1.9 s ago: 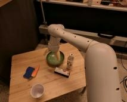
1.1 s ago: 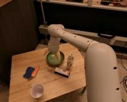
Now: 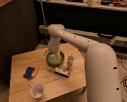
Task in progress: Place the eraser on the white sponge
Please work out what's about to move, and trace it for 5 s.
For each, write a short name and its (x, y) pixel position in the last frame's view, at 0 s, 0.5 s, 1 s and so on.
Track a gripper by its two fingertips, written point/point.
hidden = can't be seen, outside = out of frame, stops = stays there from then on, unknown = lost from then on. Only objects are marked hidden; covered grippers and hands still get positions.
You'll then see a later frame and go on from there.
robot's right gripper: (57, 62)/(44, 57) (60, 61)/(46, 58) (68, 61)/(53, 62) (67, 60)/(52, 63) (59, 61)/(47, 70) (58, 61)/(47, 72) (60, 64)/(51, 75) (59, 64)/(54, 75) (62, 67)/(56, 77) (63, 68)/(57, 78) (62, 70)/(59, 77)

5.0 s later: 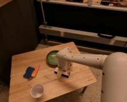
black and white eraser: (62, 72) (61, 74) (59, 70) (43, 64) (27, 64) (19, 69) (22, 69) (25, 68) (26, 69) stops
robot's right gripper: (62, 70)/(59, 77) (60, 73)/(60, 74) (56, 69)/(56, 70) (41, 62)/(41, 63) (23, 67)/(22, 68) (18, 73)/(18, 74) (23, 69)/(23, 70) (25, 69)/(25, 69) (27, 70)/(27, 71) stops

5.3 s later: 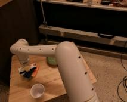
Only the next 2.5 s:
black and white eraser: (27, 69) (27, 69) (27, 70) (27, 71) (27, 72) (28, 73)
robot's right gripper: (28, 69)/(28, 70) (27, 70)/(28, 71) (28, 70)/(28, 71) (26, 70)/(29, 74) (24, 69)/(31, 78) (26, 68)/(32, 78)

